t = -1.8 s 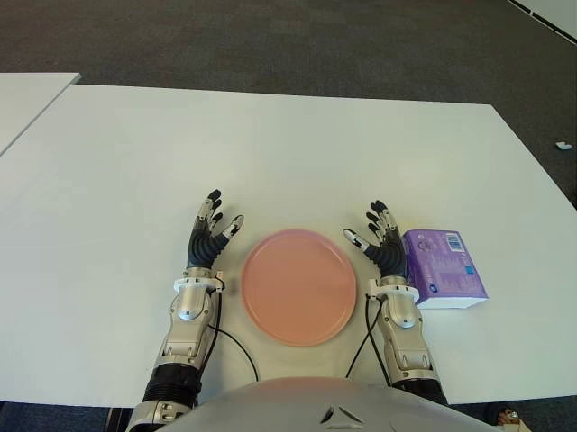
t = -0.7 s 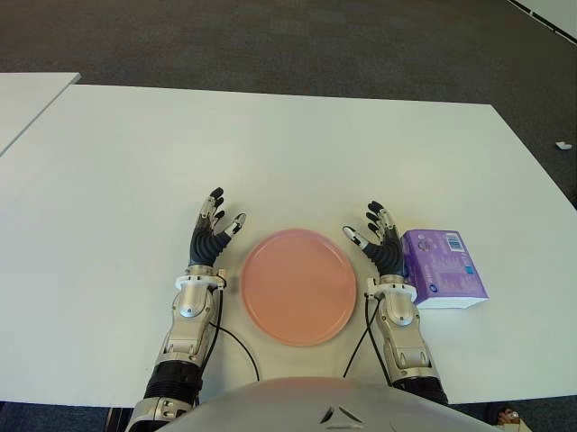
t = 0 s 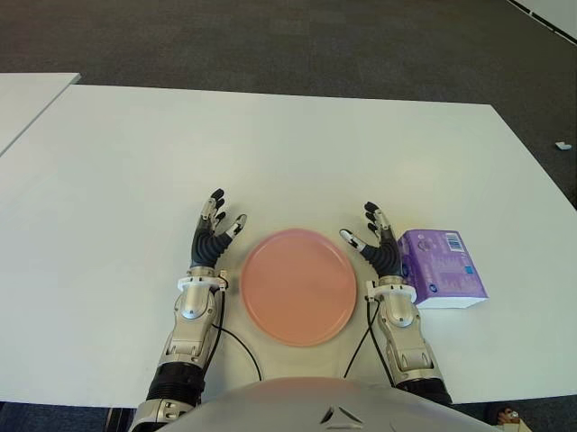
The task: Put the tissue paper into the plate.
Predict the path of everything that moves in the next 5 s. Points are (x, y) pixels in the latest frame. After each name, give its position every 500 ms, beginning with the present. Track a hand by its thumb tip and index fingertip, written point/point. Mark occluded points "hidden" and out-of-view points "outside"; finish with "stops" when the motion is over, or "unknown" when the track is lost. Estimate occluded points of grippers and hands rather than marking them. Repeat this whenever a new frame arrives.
left robot hand: (244, 216)/(222, 191) (243, 216)/(219, 191) (244, 216)/(220, 192) (244, 215)/(220, 190) (243, 213)/(219, 189) (241, 211)/(218, 187) (237, 208)/(214, 185) (235, 205)/(211, 182) (234, 208)/(211, 185) (232, 208)/(208, 186) (228, 208)/(205, 186)
right robot hand: (341, 231)/(367, 203) (380, 184)/(423, 141) (414, 157)/(456, 104) (438, 162)/(476, 99) (463, 168)/(495, 94) (475, 171)/(504, 91) (468, 170)/(496, 90) (464, 205)/(478, 132) (473, 311)/(452, 238) (476, 340)/(447, 267) (476, 347)/(446, 273)

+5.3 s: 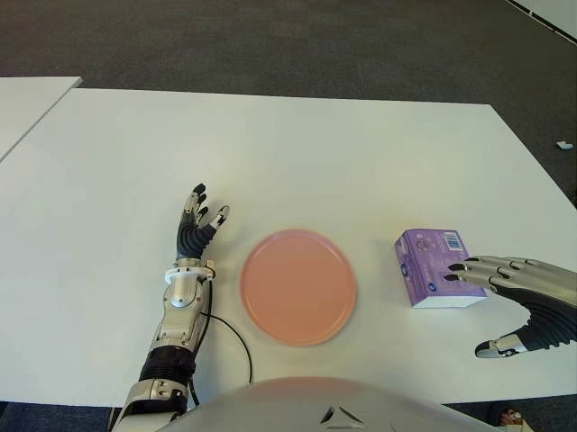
purple tissue pack: (440, 268) (440, 268) (440, 268) (440, 268) (440, 268) (438, 267) (431, 262) stops
right robot hand: (476, 351)/(445, 277) (480, 333)/(453, 260) (484, 316)/(461, 243) (472, 308)/(453, 239) (455, 302)/(440, 239) (441, 297)/(429, 239) (427, 292)/(415, 236) (426, 292)/(413, 237) (427, 294)/(414, 239) (428, 298)/(415, 241) (423, 298)/(412, 240)

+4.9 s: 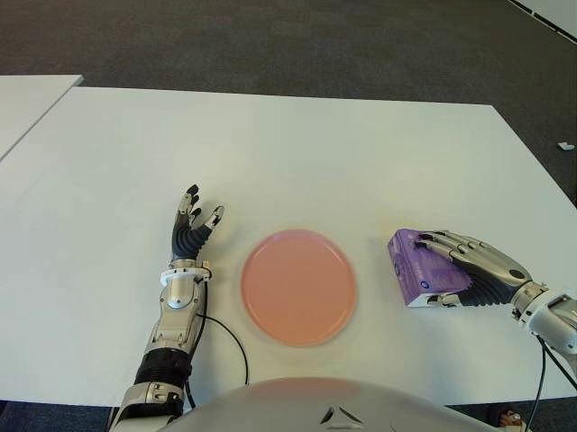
purple tissue pack: (431, 267) (413, 250) (409, 247) (408, 246) (408, 246) (412, 242) (416, 238) (415, 236) (414, 235) (408, 231) (418, 179)
right robot hand: (428, 301)/(416, 243) (403, 287)/(397, 228) (398, 284)/(393, 225) (396, 283)/(391, 224) (396, 283)/(394, 223) (386, 268)/(403, 222) (389, 258)/(412, 218) (387, 254)/(411, 216) (385, 251)/(409, 215) (379, 247)/(402, 212) (385, 197)/(418, 156)

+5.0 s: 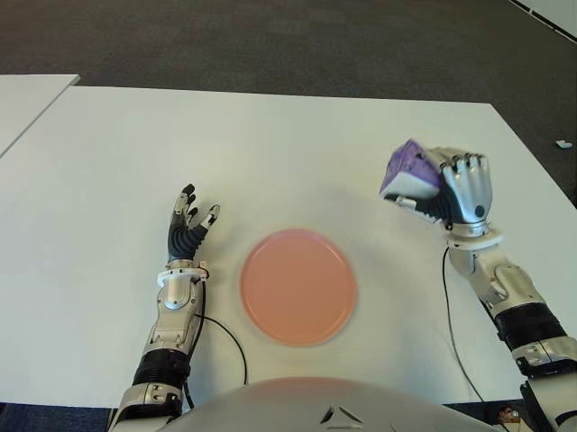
purple tissue pack: (418, 179) (409, 154) (393, 143) (348, 199) (317, 251) (314, 260) stops
pink round plate: (298, 287) (298, 287) (298, 287) (298, 287) (298, 287) (299, 286) (301, 283) (304, 278) stops
right robot hand: (385, 197)/(418, 156) (374, 179)/(412, 128) (358, 173)/(396, 116) (321, 231)/(343, 173) (303, 285)/(303, 229) (301, 296)/(297, 240) (300, 298)/(295, 246) (300, 295)/(296, 245) (303, 298)/(290, 243) (304, 302)/(286, 236) (305, 292)/(289, 216)

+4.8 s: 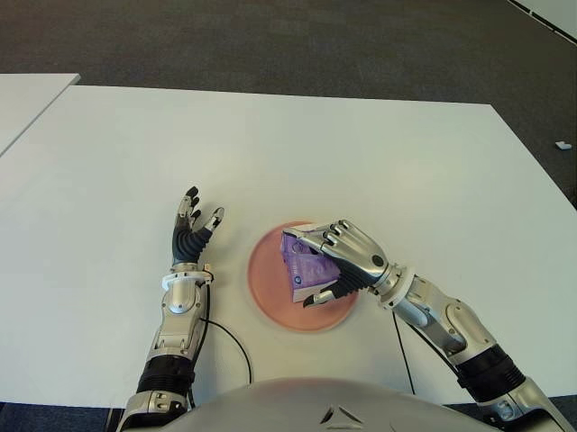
right robot hand: (304, 304)/(284, 231) (306, 273)/(297, 192) (327, 222)/(335, 137) (361, 191)/(390, 125) (387, 184)/(432, 144) (382, 204)/(424, 175) (374, 215)/(411, 193) (375, 224)/(404, 203) (378, 225)/(402, 203) (378, 223)/(397, 201) (367, 220)/(378, 197)

